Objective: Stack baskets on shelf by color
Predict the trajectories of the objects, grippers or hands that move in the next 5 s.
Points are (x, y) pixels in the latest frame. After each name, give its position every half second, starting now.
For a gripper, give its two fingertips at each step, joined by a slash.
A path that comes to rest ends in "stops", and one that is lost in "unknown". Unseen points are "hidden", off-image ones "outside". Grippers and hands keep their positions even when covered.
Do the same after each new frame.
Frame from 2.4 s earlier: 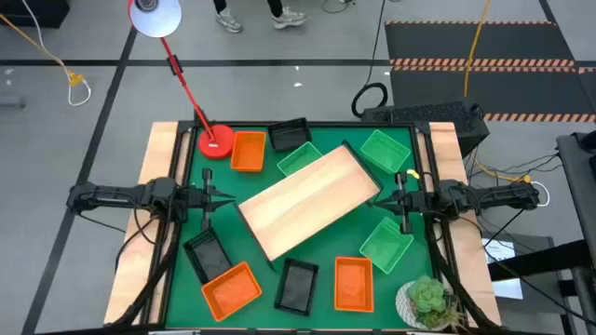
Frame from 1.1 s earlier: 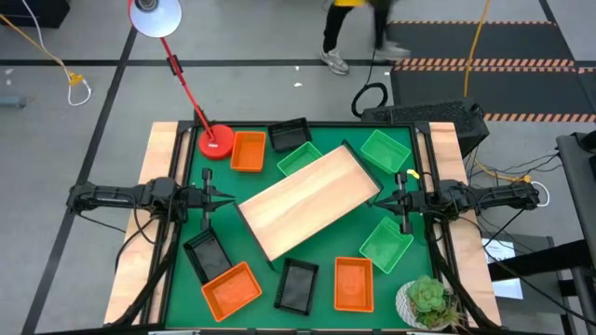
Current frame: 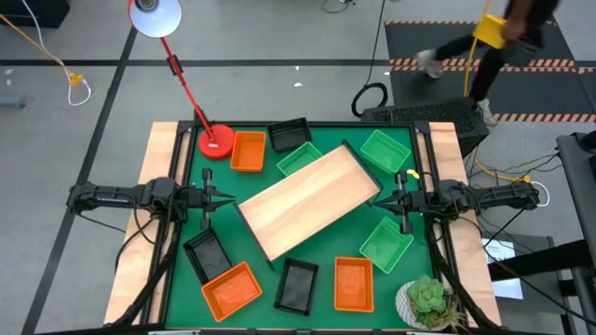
robot's left gripper: (236, 199)/(236, 202) (236, 199)/(236, 202) (236, 199)/(236, 202) (236, 199)/(236, 202) (236, 199)/(235, 202) (235, 198)/(235, 201) (220, 174)/(220, 176) (209, 149)/(209, 149) (247, 133)/(247, 134) (256, 153)/(256, 153) (237, 146)/(238, 148)
robot's right gripper: (374, 205)/(374, 205) (374, 204)/(374, 204) (375, 194)/(375, 193) (381, 183)/(381, 183) (387, 173)/(387, 173) (382, 167)/(382, 167) (377, 167)/(377, 167) (377, 167)/(377, 167) (381, 170)/(381, 170) (381, 174)/(381, 174) (368, 168)/(368, 168)

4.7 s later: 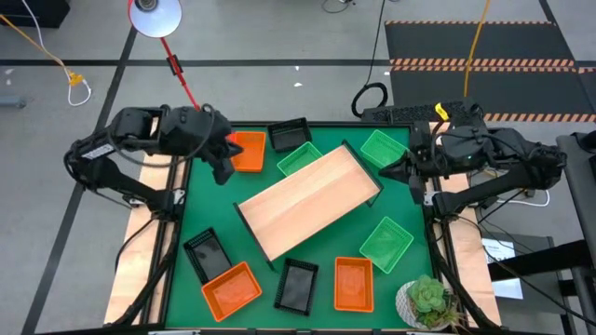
orange basket: (248, 151) (248, 151) (248, 151) (248, 151) (247, 150) (247, 150) (247, 150) (245, 137) (247, 158) (266, 190) (269, 211)
robot's left gripper: (242, 150)/(243, 150) (233, 150)/(235, 154) (234, 161)/(237, 170) (241, 161)/(241, 176) (244, 164)/(243, 176) (249, 170)/(248, 177) (249, 165)/(249, 166) (249, 153)/(249, 154) (258, 171)/(258, 171) (276, 207)/(276, 208) (280, 226)/(280, 226)
robot's right gripper: (377, 174)/(377, 174) (362, 169)/(362, 169) (358, 171)/(358, 171) (358, 171)/(358, 171) (359, 171)/(359, 171) (359, 172)/(359, 172) (359, 175)/(359, 175) (369, 172)/(369, 172) stops

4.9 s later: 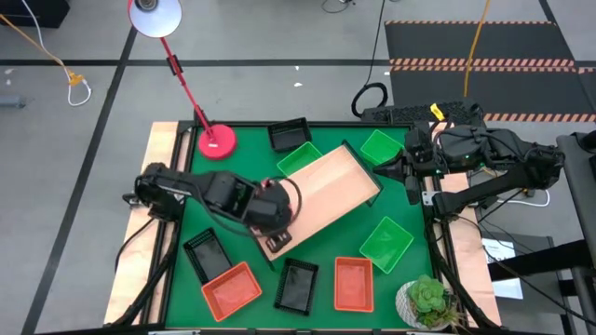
orange basket: (267, 208) (275, 218) stops
robot's left gripper: (278, 221)/(278, 222) (284, 234)/(285, 235) (287, 238)/(290, 242) (289, 228)/(294, 235) (280, 210)/(284, 217) (274, 211)/(277, 219) (275, 206)/(279, 214) (277, 200)/(280, 208) (278, 197)/(281, 205) stops
robot's right gripper: (373, 171)/(373, 171) (373, 172)/(373, 172) (373, 172)/(373, 172) (374, 184)/(374, 183) (384, 208)/(385, 205) (400, 214)/(405, 208) (406, 230)/(413, 221) (400, 233)/(407, 224) (400, 232)/(403, 227) (403, 232)/(404, 231) (407, 230)/(407, 230)

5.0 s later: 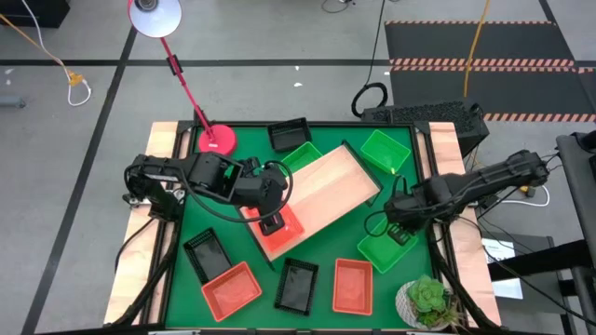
green basket: (387, 244) (372, 236) (347, 204) (328, 184) (313, 173) (311, 173) (312, 184) stops
robot's left gripper: (278, 194)/(282, 202) (273, 187)/(277, 194) (261, 165)/(265, 173) (259, 164)/(263, 172) (259, 161)/(263, 169) (259, 161)/(263, 169) (262, 158)/(266, 166) (262, 158)/(266, 166) (263, 158)/(267, 166) (264, 159)/(268, 166) (267, 155)/(271, 163)
robot's right gripper: (407, 230)/(407, 230) (398, 230)/(398, 229) (368, 211)/(368, 211) (343, 203)/(343, 203) (324, 198)/(324, 198) (327, 192)/(327, 193) (327, 201)/(327, 202) (326, 202)/(330, 207) (339, 213)/(343, 210) (330, 220)/(327, 209) (330, 214)/(326, 207)

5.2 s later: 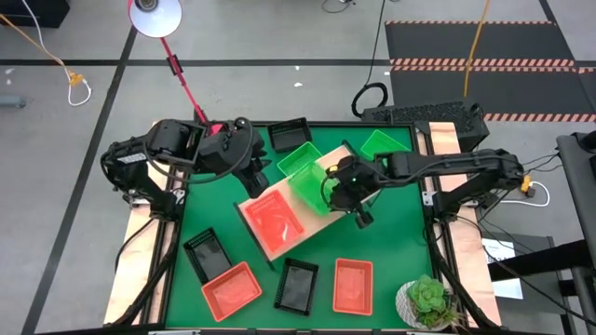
robot's left gripper: (267, 154)/(271, 161) (267, 151)/(271, 159) (267, 151)/(271, 159) (267, 151)/(271, 159) (267, 151)/(271, 159) (267, 151)/(271, 159) (268, 174)/(271, 183) (258, 276)/(256, 287) (285, 319)/outside (292, 307)/(292, 322) (286, 305)/(285, 312)
robot's right gripper: (328, 211)/(327, 209) (325, 218)/(325, 216) (321, 218)/(320, 217) (319, 219)/(318, 217) (320, 220)/(318, 216) (321, 217)/(317, 211) (325, 220)/(322, 213) (338, 219)/(337, 212) (368, 208)/(368, 201) (377, 206)/(376, 199) (376, 206)/(375, 199)

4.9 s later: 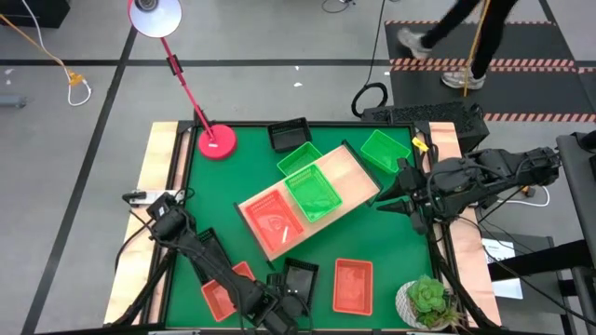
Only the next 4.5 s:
black basket: (296, 286) (315, 268) (334, 251) (351, 234) (360, 217) (367, 214) (369, 212) (370, 210) (376, 198) (376, 190)
robot's left gripper: (286, 305)/(285, 315) (303, 303)/(303, 305) (333, 277)/(333, 278) (347, 251)/(347, 253) (357, 236)/(357, 237) (363, 233)/(363, 233) (364, 228)/(364, 229) (364, 218)/(364, 224) (332, 192)/(339, 206) (326, 200)/(333, 214)
robot's right gripper: (376, 206)/(375, 199) (376, 208)/(375, 202) (370, 242)/(368, 235) (372, 255)/(368, 243) (363, 251)/(362, 243) (368, 238)/(367, 228) (375, 233)/(375, 223) (379, 227)/(379, 226) (394, 216)/(394, 215) (395, 210)/(395, 210)

